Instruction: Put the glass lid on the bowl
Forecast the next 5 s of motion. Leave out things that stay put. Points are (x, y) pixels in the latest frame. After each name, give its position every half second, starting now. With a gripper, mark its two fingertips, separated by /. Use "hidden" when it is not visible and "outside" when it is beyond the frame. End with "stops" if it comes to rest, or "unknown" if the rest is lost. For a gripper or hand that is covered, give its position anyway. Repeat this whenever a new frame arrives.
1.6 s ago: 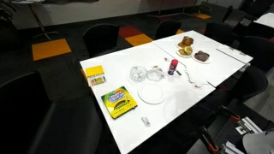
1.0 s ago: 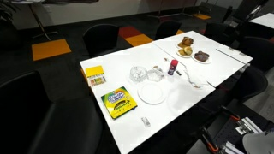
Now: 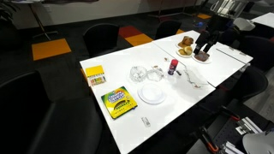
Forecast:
gripper: (204, 51)/(196, 53) (203, 50)/(194, 52) (195, 52)/(186, 55) (187, 58)/(178, 60) (181, 58)/(172, 61) (179, 58)/(170, 61) (173, 60)/(165, 63) (168, 63)/(160, 67) (161, 65)/(154, 69) (159, 69)/(152, 73) (158, 71)/(153, 74)

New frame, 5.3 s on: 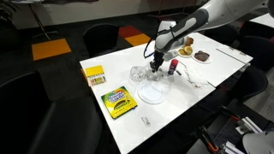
glass lid: (155, 75) (154, 74) (154, 74) (154, 66) (152, 61) (146, 66) (140, 70) (136, 72) (135, 70) (134, 70) (137, 72)
gripper: (156, 70)/(154, 72) (155, 69)/(154, 70) (156, 68)/(154, 69) (159, 58)/(157, 59) (153, 56)/(152, 57) (144, 62)/(143, 63) (138, 65)/(138, 66) (136, 66)/(135, 67) (135, 64)/(134, 65) (134, 63)/(133, 65) (139, 66)/(138, 67)

